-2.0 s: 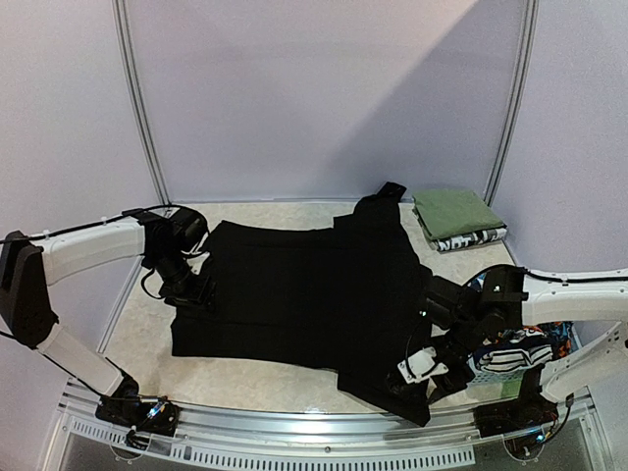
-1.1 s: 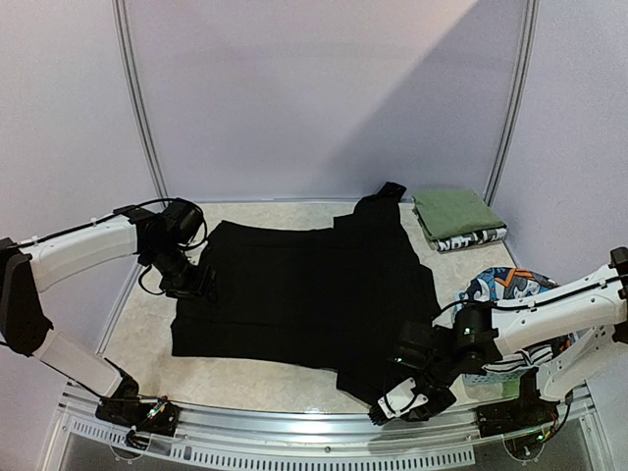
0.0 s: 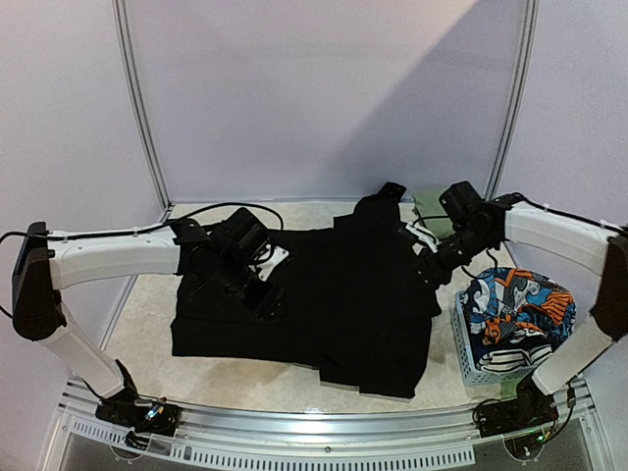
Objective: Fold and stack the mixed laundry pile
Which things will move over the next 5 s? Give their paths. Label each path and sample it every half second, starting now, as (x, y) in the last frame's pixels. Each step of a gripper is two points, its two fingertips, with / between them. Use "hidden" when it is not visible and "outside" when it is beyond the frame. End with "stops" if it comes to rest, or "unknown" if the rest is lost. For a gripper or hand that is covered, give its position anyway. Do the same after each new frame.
robot's left gripper: (270, 303)/(288, 315) (307, 326)/(324, 338) (298, 327)/(316, 338) (292, 326)/(310, 337) (297, 330)/(313, 346) (308, 343)/(321, 366) (318, 332)/(332, 359) (345, 300)/(363, 329) (354, 303)/(370, 330) (330, 289)/(330, 289) (304, 235)/(304, 236)
robot's right gripper: (401, 290)/(405, 282) (407, 378)/(405, 362) (400, 382)/(398, 369) (392, 379)/(392, 375) (371, 347)/(371, 346) (356, 294)/(355, 297) (387, 251)/(384, 260) (413, 248)/(412, 252) (416, 240)/(420, 240) (419, 247)/(425, 245) (424, 297)/(429, 288)

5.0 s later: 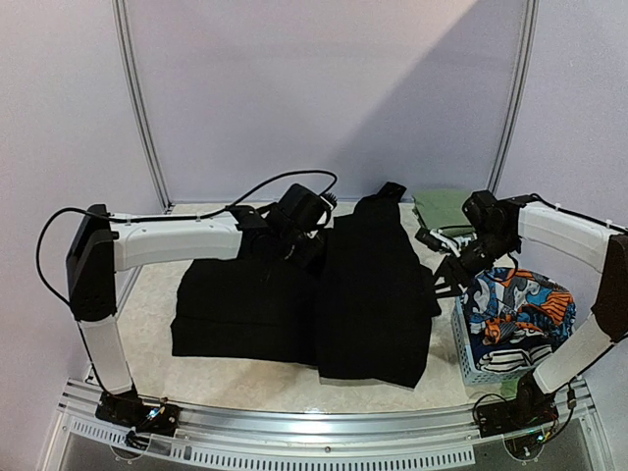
robot's left gripper: (304, 235)/(304, 236) (291, 196)/(292, 196) (318, 186)/(318, 186) (291, 196)/(307, 207) (191, 279)/(215, 291) (160, 331)/(185, 342) (155, 360)/(179, 354) (167, 365)/(186, 355) (171, 355)/(182, 350) (180, 345)/(180, 345) (176, 340)/(177, 340)
robot's right gripper: (424, 297)/(429, 288) (425, 327)/(428, 313) (422, 336)/(425, 325) (416, 340)/(421, 333) (428, 374)/(429, 357) (426, 360)/(424, 338) (423, 368)/(419, 348) (422, 368)/(417, 349) (420, 374)/(415, 355) (419, 378)/(414, 358) (416, 370)/(411, 349)

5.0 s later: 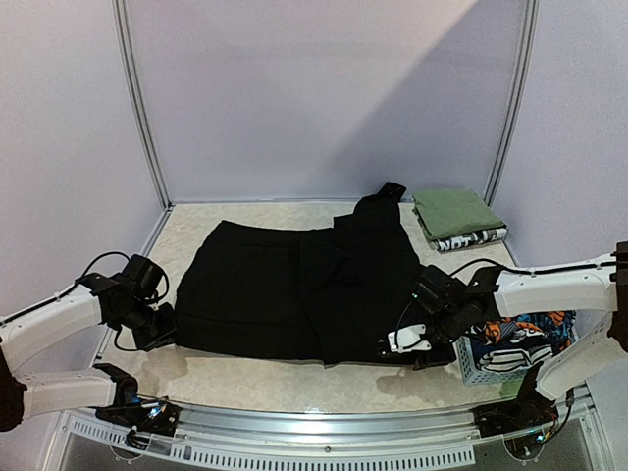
robot's right gripper: (415, 368)/(411, 348) (418, 368)/(414, 347) (375, 269)/(384, 255) (347, 265)/(358, 258) (350, 272)/(355, 270) (399, 306)/(404, 292) (427, 362)/(421, 347) (427, 368)/(420, 352) stops

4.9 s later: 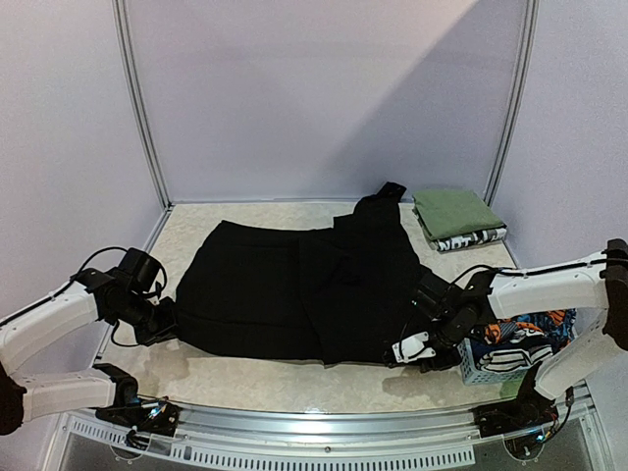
black T-shirt: (311, 289) (312, 289) (313, 285) (316, 274) (318, 268) stops
robot's left gripper: (180, 334)/(181, 334) (180, 334)/(181, 334) (181, 315)/(181, 315) (193, 279)/(193, 279) (209, 270)/(209, 270) (206, 264)/(206, 264) (203, 252)/(209, 249) (203, 258)/(213, 254) (207, 292)/(217, 288) (197, 296)/(208, 293) (219, 262)/(230, 272)
robot's right gripper: (423, 370)/(418, 356) (420, 359)/(417, 346) (419, 342)/(418, 341) (424, 295)/(424, 295) (418, 283)/(419, 282) (411, 277)/(411, 276) (406, 274)/(410, 267) (413, 260)/(419, 252) (410, 297)/(415, 290) (409, 306)/(413, 297) (407, 300)/(407, 286)

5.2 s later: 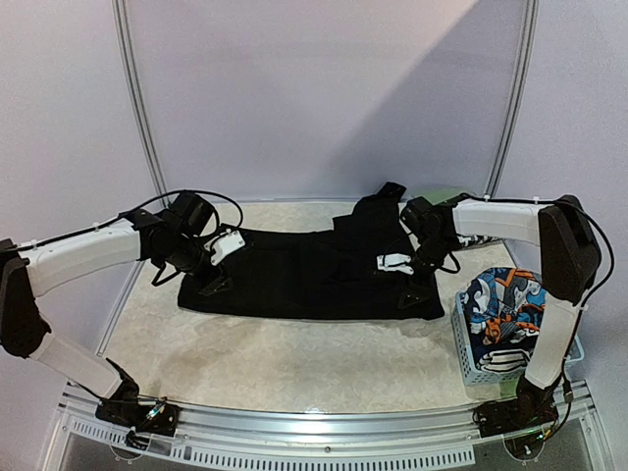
black T-shirt: (318, 269) (318, 269) (318, 269) (318, 273) (317, 280) (317, 284) stops
robot's left gripper: (225, 272)/(233, 288) (245, 301)/(248, 315) (251, 306)/(252, 310) (249, 307)/(249, 307) (242, 336)/(242, 344) (248, 298)/(251, 305) (216, 330)/(220, 332) (200, 333)/(205, 335) (220, 302)/(233, 313) (266, 318)/(268, 337) (284, 336)/(284, 350)
robot's right gripper: (400, 307)/(398, 291) (392, 319)/(389, 303) (389, 311)/(388, 303) (392, 311)/(392, 308) (400, 340)/(398, 327) (402, 301)/(402, 294) (419, 328)/(420, 322) (420, 335)/(420, 329) (419, 315)/(419, 301) (428, 340)/(426, 323) (428, 340)/(425, 328)

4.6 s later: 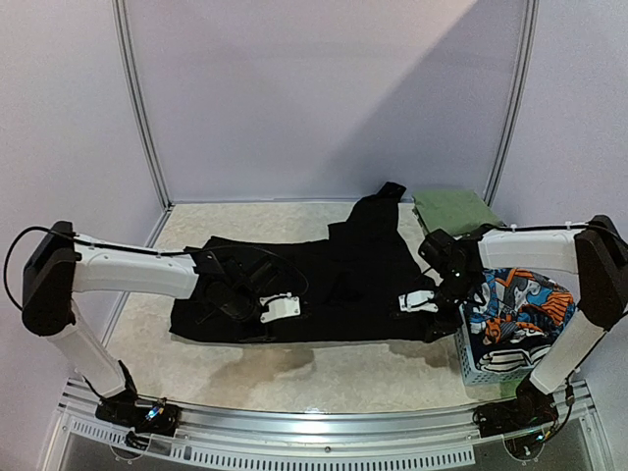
black T-shirt: (317, 285) (317, 286) (316, 294) stops
robot's left gripper: (272, 323)/(273, 340) (285, 340)/(285, 349) (279, 348)/(279, 349) (286, 292)/(299, 316) (282, 264)/(305, 263) (302, 274)/(310, 270) (297, 230)/(297, 230) (260, 227)/(260, 227) (244, 221)/(246, 220) (277, 175)/(280, 175) (277, 180)/(289, 181)
robot's right gripper: (428, 341)/(424, 324) (428, 336)/(427, 330) (430, 341)/(430, 340) (423, 322)/(421, 303) (414, 311)/(415, 295) (409, 309)/(411, 293) (406, 330)/(409, 317) (407, 333)/(409, 320) (407, 335)/(410, 321) (407, 334)/(410, 321) (399, 315)/(403, 302)

